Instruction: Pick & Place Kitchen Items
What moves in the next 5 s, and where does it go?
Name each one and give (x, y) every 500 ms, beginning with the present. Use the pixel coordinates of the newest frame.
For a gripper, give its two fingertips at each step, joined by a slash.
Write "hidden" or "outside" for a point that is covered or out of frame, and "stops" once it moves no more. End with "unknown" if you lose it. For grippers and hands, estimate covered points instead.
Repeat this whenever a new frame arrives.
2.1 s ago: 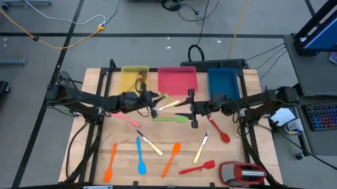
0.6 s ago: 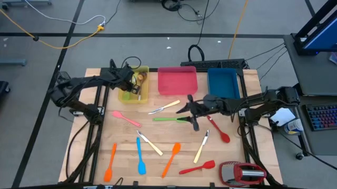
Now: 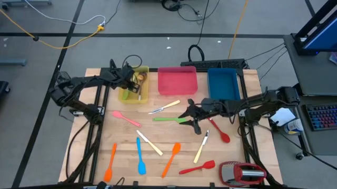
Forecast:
red spoon: (220, 130) (220, 130) (220, 130) (220, 130) (215, 129) (205, 124) (191, 116) (185, 112) (181, 113) (178, 112) (177, 111)
robot's left gripper: (129, 84)/(133, 86) (138, 78)/(141, 79) (151, 80)/(153, 83) (152, 81)/(153, 84) (152, 82)/(153, 85) (155, 90)/(155, 94) (162, 102)/(162, 105) (173, 107)/(173, 111) stops
robot's right gripper: (180, 123)/(179, 119) (193, 123)/(194, 119) (215, 124)/(218, 121) (215, 128)/(217, 125) (215, 126)/(215, 125) (194, 124)/(194, 123) (188, 115)/(188, 114) (183, 111)/(183, 110) (179, 112)/(179, 111) (175, 111)/(175, 109) (175, 110)/(175, 109)

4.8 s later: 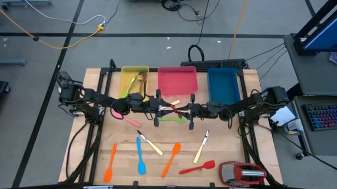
red spoon: (176, 111) (177, 111) (176, 110) (175, 107) (158, 93) (147, 85) (137, 80) (130, 77) (133, 84) (136, 88) (136, 91)
robot's left gripper: (175, 107)/(175, 111) (177, 105)/(177, 110) (178, 105)/(178, 107) (177, 103)/(177, 106) (162, 90)/(163, 92) (147, 76)/(148, 78) (138, 68)/(140, 69) (132, 71)/(134, 72) (135, 79)/(139, 81) (139, 84)/(145, 88) (143, 86)/(147, 91)
robot's right gripper: (175, 111)/(175, 109) (175, 110)/(175, 108) (175, 109)/(175, 108) (175, 110)/(176, 105) (177, 107)/(179, 102) stops

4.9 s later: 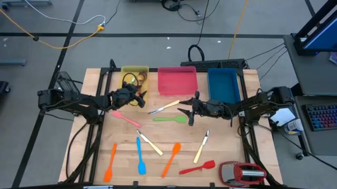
robot's left gripper: (143, 86)/(147, 91) (141, 83)/(142, 83) (140, 74)/(140, 75) (139, 78)/(139, 79) (140, 82)/(142, 87) (150, 85)/(153, 94) (157, 96)/(158, 104) (157, 107)/(158, 114) (159, 116)/(160, 122) (158, 119)/(159, 123) (159, 122)/(159, 125)
robot's right gripper: (177, 108)/(179, 103) (177, 108)/(179, 103) (178, 108)/(179, 103) (177, 110)/(178, 105) (177, 111)/(178, 106) (177, 111)/(178, 106) (177, 111)/(178, 106) (177, 112)/(178, 106) (177, 112)/(178, 106) (179, 115)/(180, 108) (185, 115)/(186, 109)

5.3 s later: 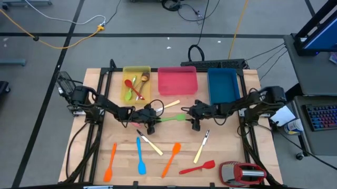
green spatula: (171, 119) (171, 120) (172, 121) (172, 122) (178, 119) (190, 112) (183, 93) (178, 84) stops
robot's left gripper: (159, 123)/(159, 124) (159, 125)/(159, 127) (160, 128)/(160, 130) (160, 128)/(160, 130) (163, 127)/(163, 129) (165, 116)/(165, 118) (163, 118)/(164, 120) (163, 117)/(163, 119) (163, 117)/(163, 119) (162, 119)/(163, 121) (161, 127)/(161, 129)
robot's right gripper: (185, 120)/(186, 114) (182, 121)/(182, 115) (182, 118)/(182, 114) (181, 116)/(181, 115) (181, 118)/(181, 118) (186, 110)/(186, 110) (192, 84)/(192, 84) (188, 82)/(188, 82) (185, 84)/(186, 81) (182, 89)/(183, 84) (180, 112)/(181, 106)

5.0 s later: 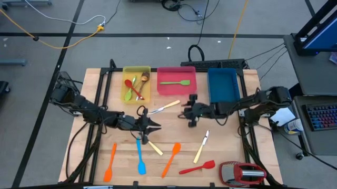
pink spatula: hidden hidden hidden (125, 118) (125, 119) (125, 121) (127, 123) (131, 123) (133, 124) stops
robot's left gripper: (161, 127)/(161, 129) (154, 126)/(153, 128) (141, 120)/(140, 127) (135, 119)/(134, 126) (135, 121)/(134, 126) (136, 124)/(136, 125) (140, 124)/(140, 126) (146, 123)/(146, 125) (146, 122)/(146, 124) (146, 122)/(146, 125) (139, 121)/(139, 125)
robot's right gripper: (180, 112)/(181, 106) (180, 121)/(180, 116) (180, 121)/(180, 116) (180, 121)/(180, 116) (179, 121)/(180, 116) (178, 121)/(179, 115) (175, 118)/(175, 112) (171, 117)/(172, 111) (160, 125)/(160, 120) (152, 125)/(151, 120) (152, 125)/(152, 120)

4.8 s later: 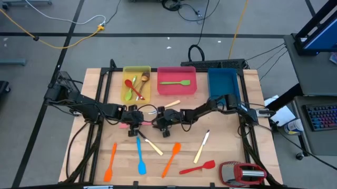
pink spatula: (135, 124) (136, 125) (136, 125) (137, 125) (137, 124) (138, 124) (139, 123) (139, 123) (140, 123) (142, 123) (159, 112)
robot's left gripper: (141, 122)/(141, 125) (139, 122)/(139, 128) (143, 125)/(143, 126) (145, 124)/(145, 125) (146, 123)/(146, 126) (145, 125)/(145, 126) (150, 124)/(149, 124) (149, 123)/(149, 124) (150, 123)/(150, 124) (150, 121)/(151, 125) (152, 115)/(153, 120)
robot's right gripper: (152, 126)/(151, 121) (152, 126)/(152, 121) (153, 126)/(152, 121) (153, 124)/(153, 123) (153, 124)/(153, 124) (153, 126)/(152, 125) (152, 126)/(152, 122) (151, 126)/(151, 123) (150, 125)/(150, 123) (152, 126)/(152, 125) (165, 113)/(165, 112)

